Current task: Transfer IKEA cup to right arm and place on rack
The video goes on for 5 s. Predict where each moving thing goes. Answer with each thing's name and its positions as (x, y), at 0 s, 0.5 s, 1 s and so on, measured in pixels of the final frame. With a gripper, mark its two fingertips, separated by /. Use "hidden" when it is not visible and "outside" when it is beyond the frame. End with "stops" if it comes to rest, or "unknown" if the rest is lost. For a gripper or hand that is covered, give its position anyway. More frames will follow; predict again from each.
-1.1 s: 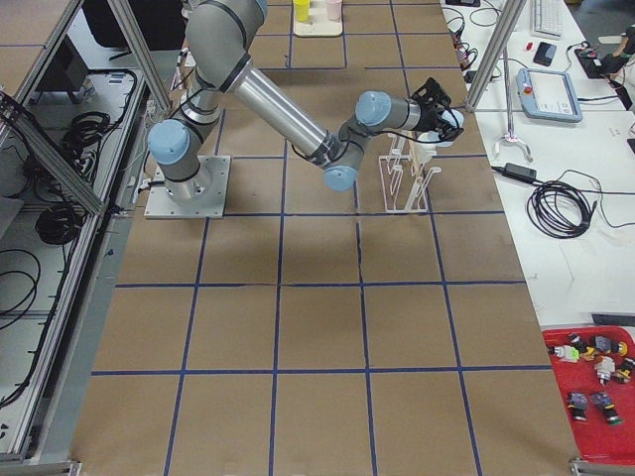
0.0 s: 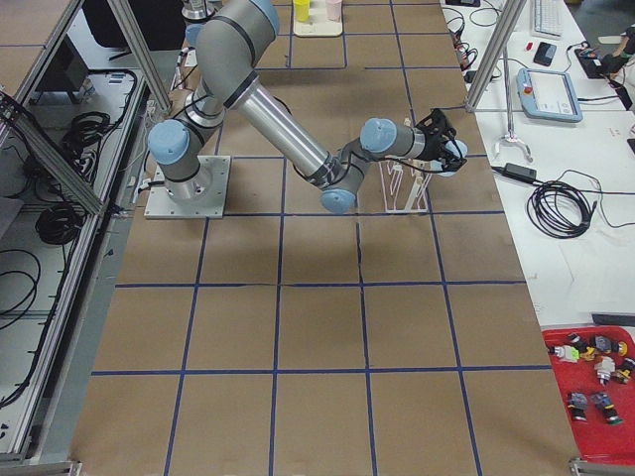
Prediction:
light blue cup: (451, 159) (444, 165) (437, 172) (432, 178) stops
robot's right gripper: (454, 147)/(464, 162) (447, 151)/(457, 167) (441, 151)/(453, 173) (446, 137)/(460, 160) (443, 122)/(455, 147) (410, 95)/(417, 118) (363, 67)/(365, 90) (347, 60)/(349, 79) stops

